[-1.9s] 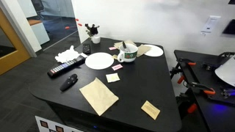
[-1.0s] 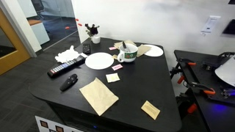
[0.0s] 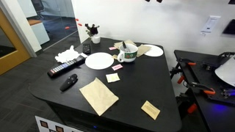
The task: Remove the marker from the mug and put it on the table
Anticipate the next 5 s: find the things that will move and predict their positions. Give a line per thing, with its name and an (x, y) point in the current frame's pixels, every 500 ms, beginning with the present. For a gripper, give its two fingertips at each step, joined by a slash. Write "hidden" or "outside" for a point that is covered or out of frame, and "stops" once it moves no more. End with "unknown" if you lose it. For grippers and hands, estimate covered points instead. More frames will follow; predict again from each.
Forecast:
gripper: (157, 2)/(147, 1) (146, 17)/(134, 17) (142, 28)/(131, 30) (139, 36)/(128, 38) (139, 37)/(128, 39) (138, 39)/(127, 42) (133, 42)/(126, 44) (131, 44)/(124, 46) (130, 47)/(124, 49) (129, 48)/(124, 50) (127, 50)/(125, 51)

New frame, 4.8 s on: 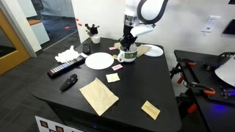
black-capped gray marker: (127, 50) (128, 49) (129, 47) (130, 39) (132, 35) (137, 45) (142, 55) (143, 64) (138, 71) (134, 78) (132, 85)
gripper: (128, 50)/(125, 51) (127, 50)/(125, 51) (129, 47)/(127, 47) (129, 36)/(127, 37) (131, 33)/(129, 34) (136, 45)/(136, 47) (140, 55)/(141, 57) (142, 65)/(144, 67) (136, 71)/(137, 73) (131, 77)/(133, 79) (130, 80)/(134, 84)

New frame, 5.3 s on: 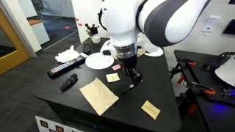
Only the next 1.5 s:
gripper: (127, 77)/(135, 84) (125, 62)/(134, 74) (133, 46)/(141, 58) (141, 35)/(150, 46)

